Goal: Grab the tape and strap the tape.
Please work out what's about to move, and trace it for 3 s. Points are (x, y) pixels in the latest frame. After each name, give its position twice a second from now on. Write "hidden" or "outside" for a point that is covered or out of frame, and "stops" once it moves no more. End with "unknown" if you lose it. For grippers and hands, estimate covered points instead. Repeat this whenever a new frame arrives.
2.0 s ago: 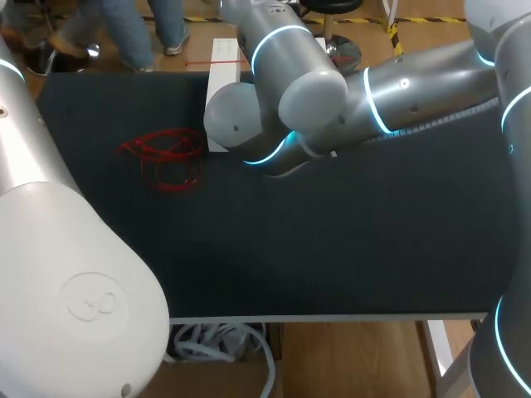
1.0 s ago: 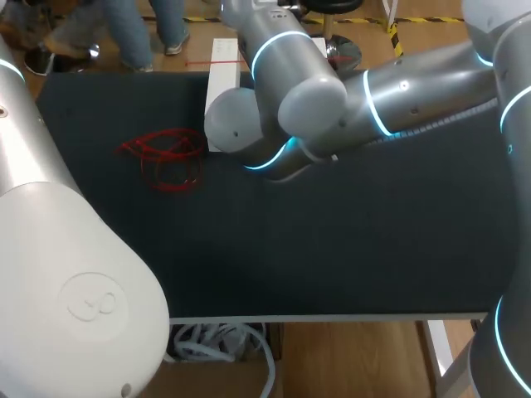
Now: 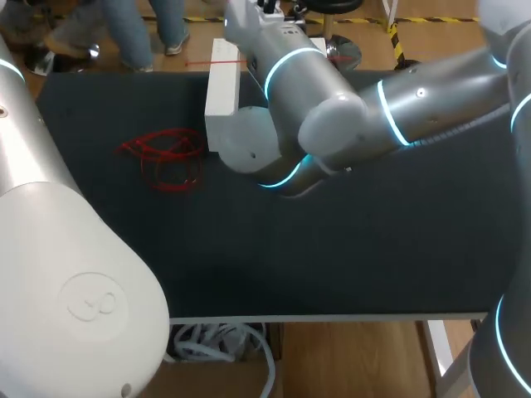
thin red tie strip: hidden (229, 5) (236, 13) (236, 13) (236, 13) (211, 43) (183, 81)
robot's left gripper: outside outside outside outside outside (168, 1) (149, 55)

